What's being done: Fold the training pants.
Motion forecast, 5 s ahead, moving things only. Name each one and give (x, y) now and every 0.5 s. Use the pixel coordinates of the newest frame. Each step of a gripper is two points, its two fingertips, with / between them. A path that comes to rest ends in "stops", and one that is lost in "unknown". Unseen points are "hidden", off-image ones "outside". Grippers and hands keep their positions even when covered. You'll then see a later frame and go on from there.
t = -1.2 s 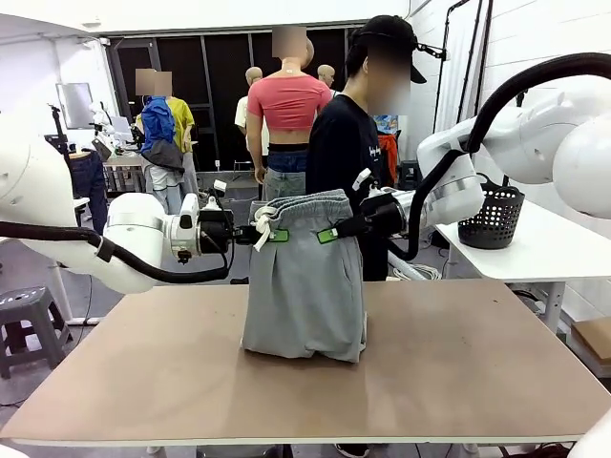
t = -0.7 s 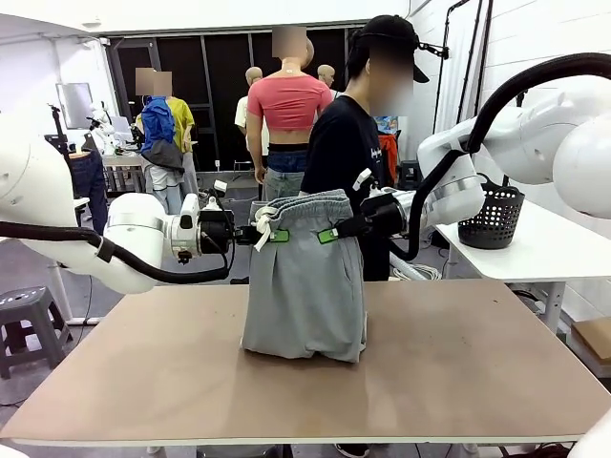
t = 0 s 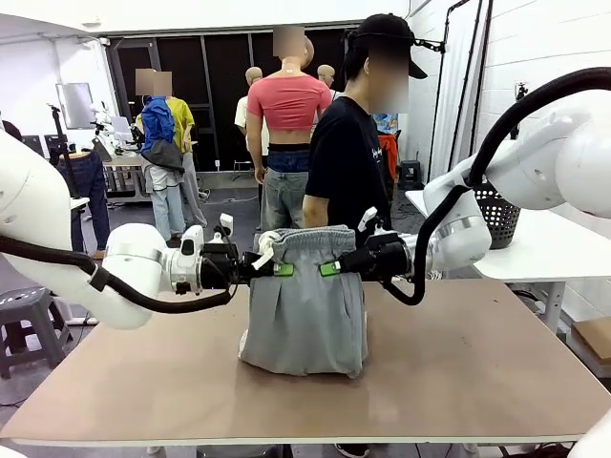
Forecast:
grey training pants: (305, 305) (305, 321) (305, 326) (305, 328) (306, 331) (306, 334) stops
robot's left gripper: (293, 271)/(293, 272) (288, 291)/(288, 293) (291, 293)/(291, 294) (293, 294)/(293, 295) (294, 299)/(294, 300) (297, 303)/(297, 305) (297, 302)/(297, 304) (298, 303)/(297, 305) (298, 306)/(298, 308) (297, 308)/(296, 310) (285, 304)/(282, 315)
robot's right gripper: (319, 272)/(320, 271) (320, 294)/(321, 293) (323, 297)/(323, 295) (322, 298)/(322, 296) (323, 304)/(323, 302) (326, 306)/(326, 305) (326, 304)/(326, 302) (326, 306)/(326, 304) (327, 308)/(326, 306) (326, 309)/(325, 307) (342, 310)/(338, 300)

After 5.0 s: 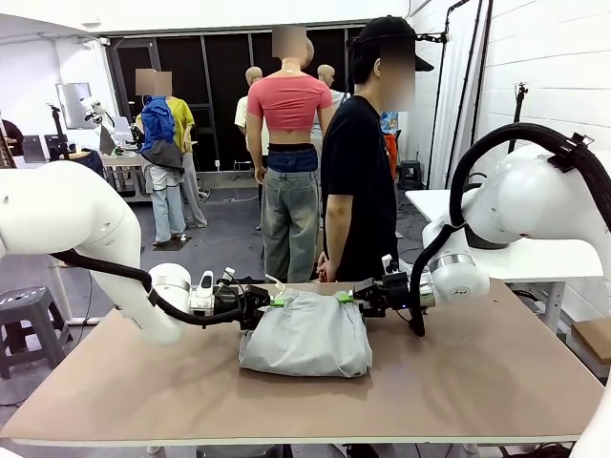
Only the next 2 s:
robot's left gripper: (285, 304)/(282, 315) (277, 288)/(270, 308) (265, 267)/(257, 289) stops
robot's right gripper: (342, 310)/(338, 300) (360, 305)/(348, 285) (364, 291)/(349, 272) stops

